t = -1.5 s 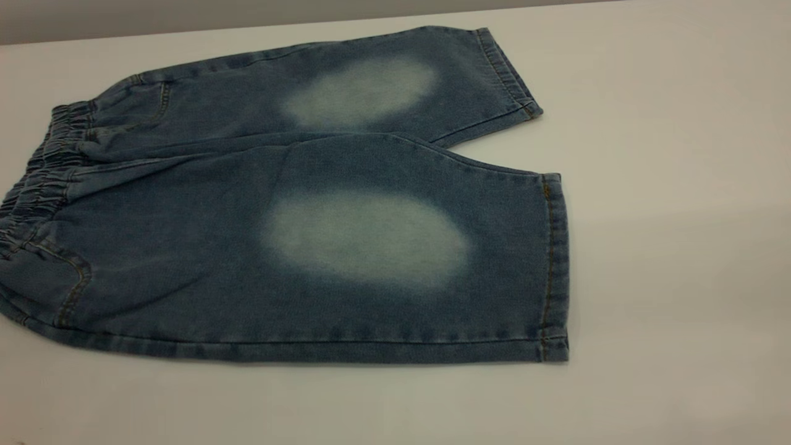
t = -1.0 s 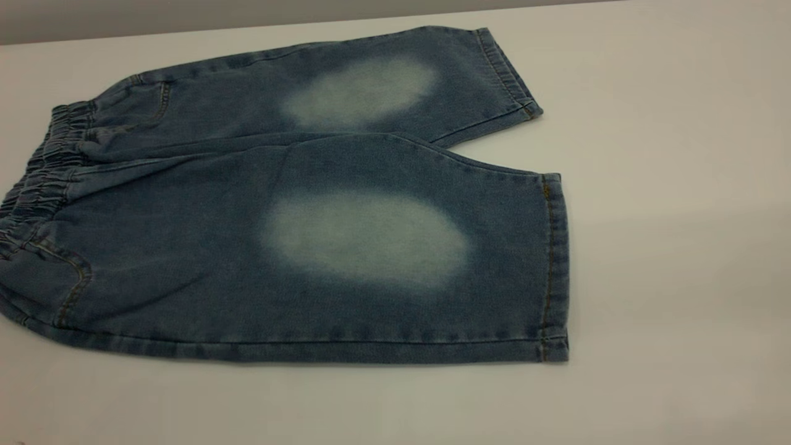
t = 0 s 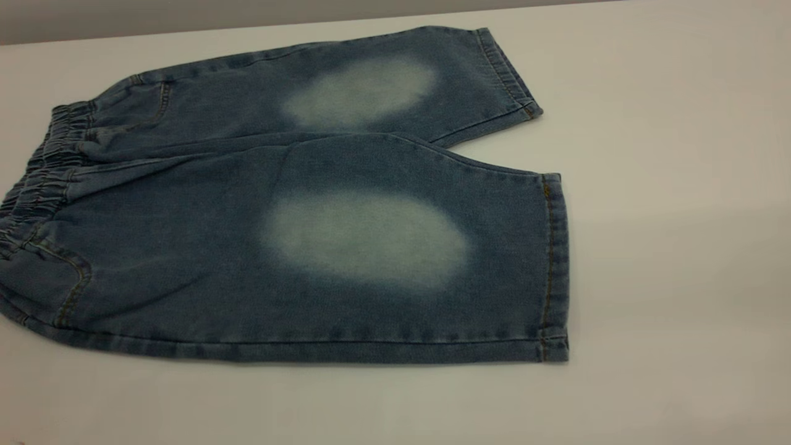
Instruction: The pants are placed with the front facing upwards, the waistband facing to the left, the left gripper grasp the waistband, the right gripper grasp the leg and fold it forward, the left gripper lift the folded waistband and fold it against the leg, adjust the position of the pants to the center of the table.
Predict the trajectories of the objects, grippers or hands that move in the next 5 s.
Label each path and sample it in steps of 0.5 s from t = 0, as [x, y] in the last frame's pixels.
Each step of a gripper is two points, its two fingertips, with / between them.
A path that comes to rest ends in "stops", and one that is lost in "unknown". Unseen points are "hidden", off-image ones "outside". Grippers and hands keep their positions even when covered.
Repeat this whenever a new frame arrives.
robot's right gripper: outside outside outside outside outside outside/[725, 33] [667, 4]/[715, 39] stops

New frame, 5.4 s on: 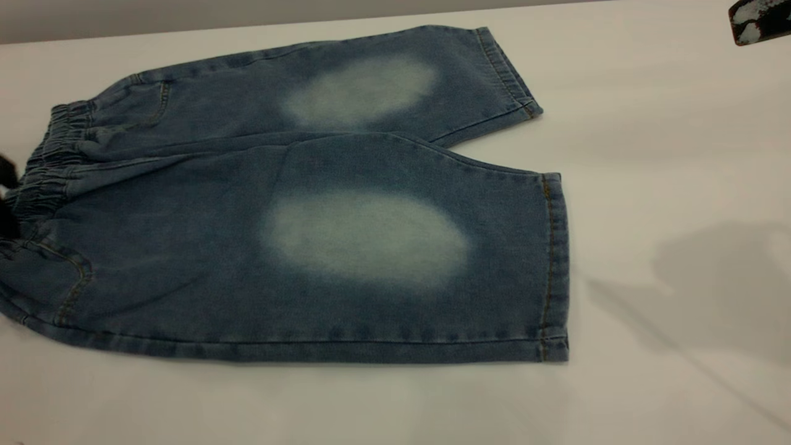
robot's left gripper: outside/[13, 268] outside outside outside outside/[18, 292] [8, 295]/[20, 293] outside outside stops
robot's right gripper: [666, 7]/[713, 41] [665, 8]/[712, 43] [664, 10]/[711, 45] [664, 12]/[711, 47] [663, 11]/[710, 46] [663, 12]/[709, 48] [636, 132]/[684, 157] [607, 236]/[654, 256] [570, 304]/[610, 323] [561, 305]/[598, 321] [558, 306]/[594, 322]

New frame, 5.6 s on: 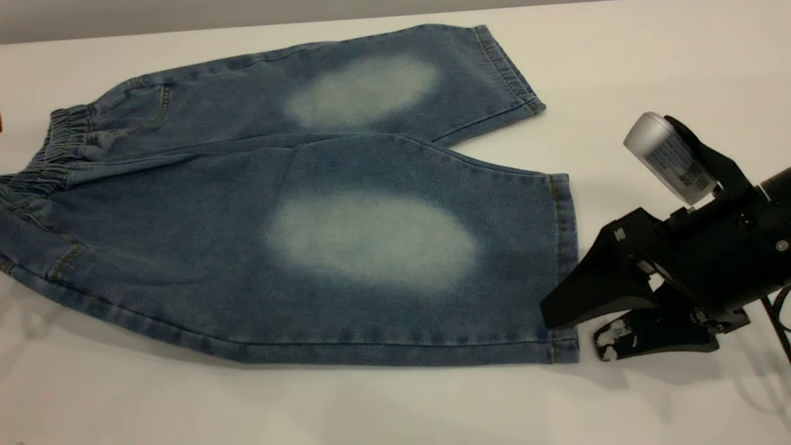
blue denim pants: [290, 199] [290, 199] [288, 200] [287, 200] [287, 201] [287, 203] [285, 199] [283, 196] [281, 192] [278, 164] [280, 142]
robot's left gripper: outside outside outside outside outside outside outside outside [18, 214]/[30, 213] [12, 143]/[25, 142] [11, 113]/[23, 112]
robot's right gripper: [542, 332]/[577, 355] [513, 311]/[547, 339] [500, 328]/[529, 349] [497, 325]/[517, 341] [492, 313]/[517, 333] [491, 343]/[515, 364] [509, 352]/[513, 355] [507, 311]/[507, 311] [492, 228]/[492, 228] [476, 158]/[477, 159] [495, 55]/[495, 55]

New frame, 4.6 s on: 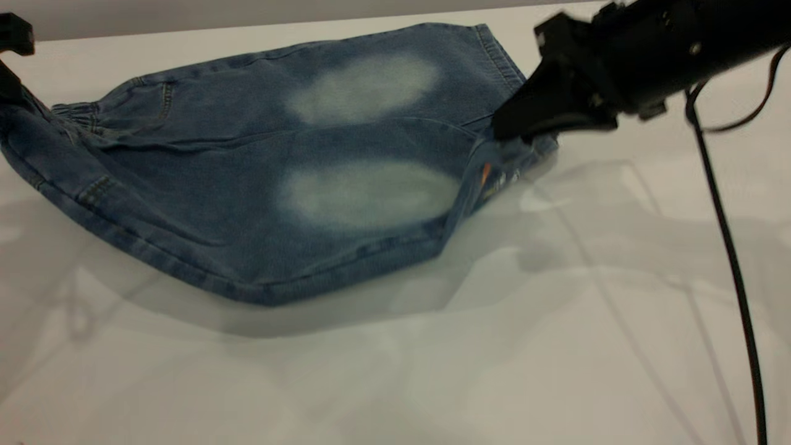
blue denim pants: [277, 156] [282, 137] [287, 118] [292, 100] [293, 98] [292, 94] [290, 83] [290, 78] [283, 87] stops
robot's left gripper: [10, 130]/[23, 129] [11, 101]/[23, 100] [7, 40]/[20, 39] [36, 7]/[48, 6] [65, 18]/[76, 17] [71, 46]/[82, 45] [88, 46]/[98, 45] [101, 57]/[111, 57] [101, 63]/[111, 63] [85, 56]/[126, 56] [56, 79]/[111, 71]
robot's right gripper: [487, 135]/[487, 135] [491, 36]/[492, 36] outside outside outside [456, 3]/[457, 3] [484, 10]/[485, 10] [487, 11]/[488, 11] [480, 8]/[502, 15] [470, 4]/[504, 19] [441, 23]/[478, 35]

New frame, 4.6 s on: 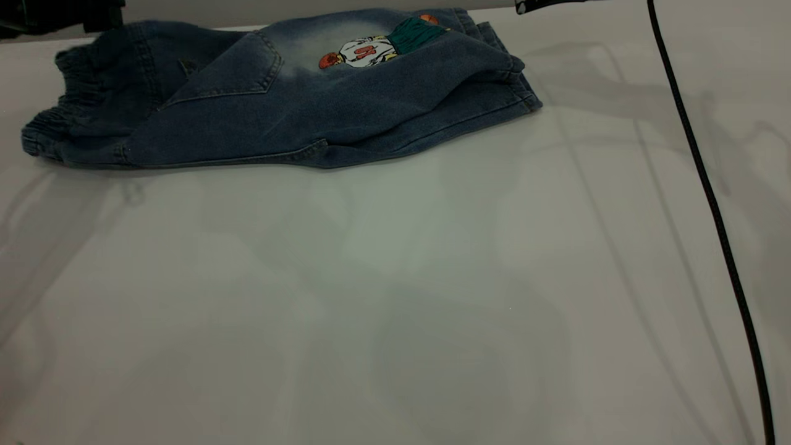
blue denim pants: [279, 90] [277, 90] [277, 90] [277, 90] [285, 89] [295, 85] [292, 81] [291, 80] [298, 80] [308, 88] [317, 94]
robot's left gripper: [77, 48]/[131, 48] [26, 78]/[83, 68] outside/[47, 114] [15, 174]/[70, 162] [51, 178]/[90, 169] [90, 152]/[96, 151] [54, 66]/[60, 65] [92, 20]/[99, 20] [136, 12]/[143, 11] outside outside
robot's right gripper: [467, 3]/[501, 19] [427, 25]/[465, 34] [412, 35]/[451, 42] [405, 45]/[445, 52] [406, 44]/[445, 50] [390, 41]/[428, 47] [330, 38]/[370, 39] [328, 86]/[366, 86] [331, 139]/[368, 135] [297, 138]/[335, 128] [371, 51]/[409, 38]

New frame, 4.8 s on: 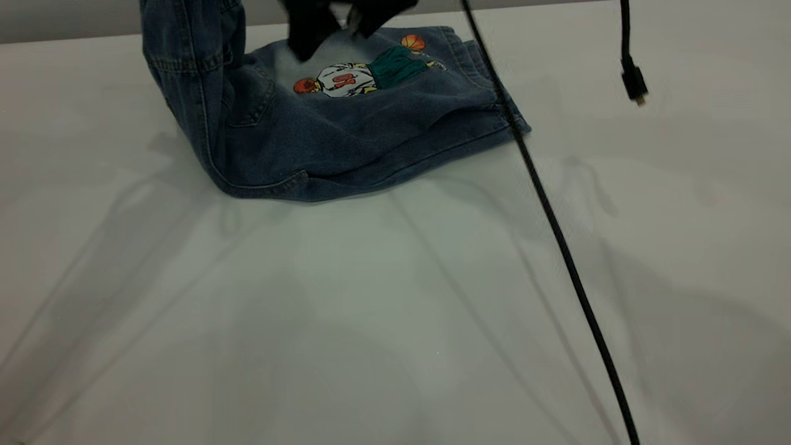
blue denim pants: [313, 94] [324, 95] [335, 95] [343, 96] [352, 96] [361, 97] [376, 102] [391, 107] [404, 111] stops
robot's left gripper: outside outside outside outside outside outside [489, 27]/[494, 30] [514, 50]/[535, 65] outside/[548, 18] outside [392, 51]/[439, 68]
robot's right gripper: [312, 60]/[350, 46] [423, 71]/[461, 61] [429, 126]/[466, 117] [428, 124]/[465, 116] [474, 42]/[513, 31] [646, 26]/[689, 22] [720, 27]/[765, 25] [723, 30]/[768, 27] outside outside outside

